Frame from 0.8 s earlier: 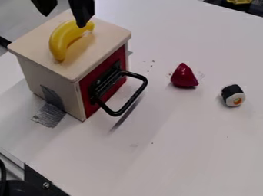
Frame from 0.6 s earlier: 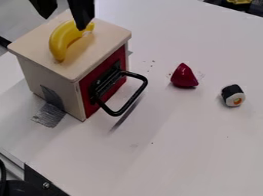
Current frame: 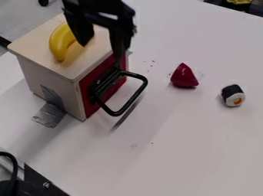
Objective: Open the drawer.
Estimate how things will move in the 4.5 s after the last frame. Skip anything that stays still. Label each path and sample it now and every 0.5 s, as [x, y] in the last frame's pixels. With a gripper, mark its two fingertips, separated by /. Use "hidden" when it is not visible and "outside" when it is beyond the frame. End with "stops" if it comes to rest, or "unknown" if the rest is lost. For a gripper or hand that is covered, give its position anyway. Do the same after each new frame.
wooden drawer with red front and black handle: [81, 72] [81, 72] [81, 72] [81, 72] [84, 73] [90, 76] [108, 84] [120, 89] [127, 92] [134, 94]
black robot gripper: [83, 46]/[118, 60] [98, 74]/[129, 86] [107, 87]/[135, 101] [114, 99]/[140, 115] [125, 107]/[138, 116] [137, 113]/[145, 118] [160, 125]/[168, 130] [174, 128]/[184, 136] [181, 125]/[194, 136] [187, 123]/[204, 137]

